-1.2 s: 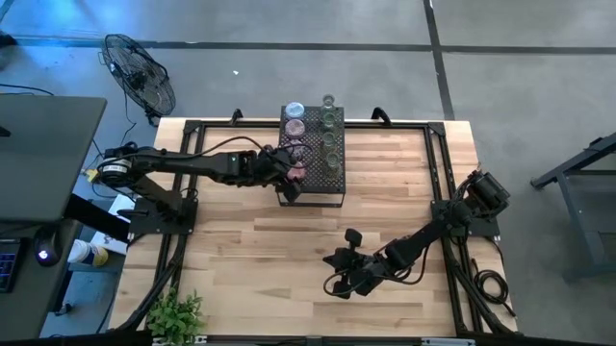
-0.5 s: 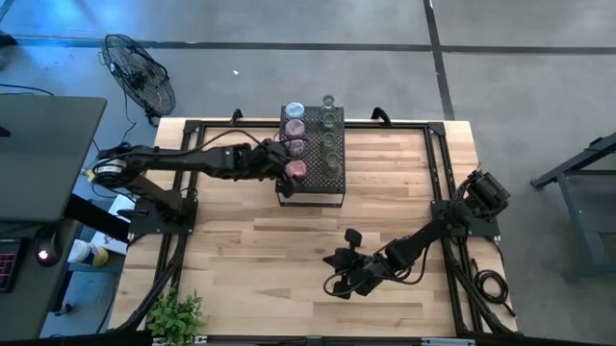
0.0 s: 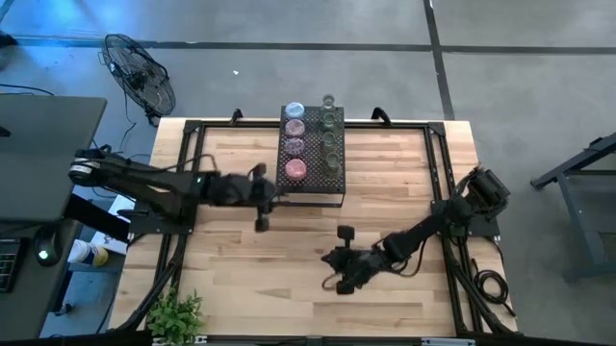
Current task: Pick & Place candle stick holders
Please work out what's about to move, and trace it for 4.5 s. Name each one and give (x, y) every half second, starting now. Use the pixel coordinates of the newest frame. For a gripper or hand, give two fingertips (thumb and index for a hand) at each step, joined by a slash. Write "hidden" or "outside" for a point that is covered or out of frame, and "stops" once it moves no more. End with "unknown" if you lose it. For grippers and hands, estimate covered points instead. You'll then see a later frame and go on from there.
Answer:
human hand: outside outside outside outside outside outside outside outside (1, 297)/(10, 282) (11, 270)/(21, 253)
robot's left gripper: (289, 192)/(290, 198) (274, 199)/(274, 199) (258, 194)/(258, 194) (243, 187)/(243, 187) (244, 187)/(244, 187) (243, 176)/(243, 176) stops
robot's right gripper: (321, 259)/(321, 259) (348, 223)/(348, 223) (379, 194)/(379, 194) (387, 179)/(387, 179) (389, 172)/(389, 172) stops

